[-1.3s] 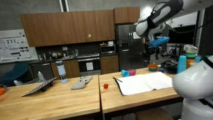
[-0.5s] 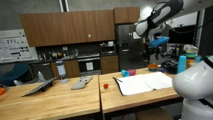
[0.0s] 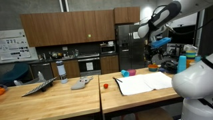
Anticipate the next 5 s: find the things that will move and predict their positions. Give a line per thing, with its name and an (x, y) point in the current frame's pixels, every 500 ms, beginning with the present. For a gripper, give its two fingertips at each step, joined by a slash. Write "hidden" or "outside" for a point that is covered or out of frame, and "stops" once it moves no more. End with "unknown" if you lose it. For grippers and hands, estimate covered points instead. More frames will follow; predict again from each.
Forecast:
gripper: (160, 60)/(152, 65) (157, 57)/(151, 61) (147, 56)/(144, 60) (145, 57)/(142, 61) (141, 61)/(142, 65) (144, 64)/(146, 68) (142, 63)/(143, 67) (136, 60)/(138, 64) (136, 61)/(139, 64) (136, 62)/(139, 65) (137, 63)/(140, 67)

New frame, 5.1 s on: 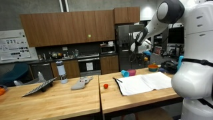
gripper: (137, 62)/(139, 66) (134, 63)/(135, 67) (132, 68)/(134, 71) (133, 69)/(137, 71) (133, 68)/(137, 71) (134, 69)/(138, 72) (133, 70)/(137, 73) (133, 70)/(136, 73) (132, 70)/(136, 73) (132, 71)/(136, 74) (133, 73)/(135, 74)

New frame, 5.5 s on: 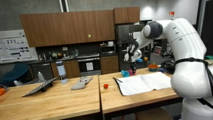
pink plastic bowl: (131, 72) (131, 69) (131, 65) (133, 63) (134, 63) (135, 65) (135, 67) (135, 68) (136, 72) (136, 77) (139, 79)
gripper: (134, 73)/(134, 73) (133, 70)/(133, 70) (133, 66)/(133, 66) (135, 64)/(135, 64) (137, 64)/(137, 64) (138, 67)/(138, 67) (138, 68)/(138, 69) (138, 69)/(138, 69) (137, 76)/(137, 76) (139, 80)/(139, 80) (142, 80)/(142, 80)

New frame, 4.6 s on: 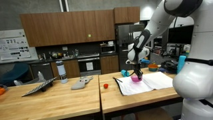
pink plastic bowl: (136, 78) (140, 79) (143, 79) (146, 80) (145, 80) (144, 81) (143, 82) (140, 82) stops
dark pen: (117, 80) (117, 80) (117, 80) (117, 80) (117, 79) (117, 79) (117, 79) (114, 80) (113, 81) stops
gripper: (140, 80)/(140, 80) (142, 80)/(142, 80) (146, 82)/(147, 82) (151, 82)/(151, 82) (149, 82)/(149, 82) (147, 84)/(148, 84) (147, 84)/(147, 84) (143, 85)/(144, 85) (143, 85)/(143, 85) (143, 85)/(145, 87) (140, 84)/(144, 86)

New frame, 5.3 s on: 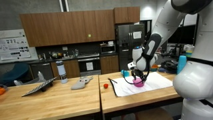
gripper: (136, 81)/(142, 83) (132, 74)/(141, 77) (135, 70)/(144, 73) (135, 71)/(144, 74) (135, 69)/(143, 72) (133, 65)/(139, 70) (130, 62)/(134, 68) (130, 66)/(134, 71) (129, 68)/(134, 74) (127, 72)/(134, 76) (126, 74)/(133, 77)

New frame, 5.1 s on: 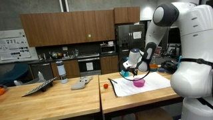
gripper: (126, 74)/(133, 77) (125, 74)/(133, 76) (125, 72)/(133, 74) (125, 71)/(133, 72) (126, 70)/(134, 71) (126, 71)/(134, 73) (126, 72)/(133, 74) (124, 72)/(131, 74) (124, 72)/(131, 74) (122, 71)/(128, 73) (122, 72)/(126, 73)

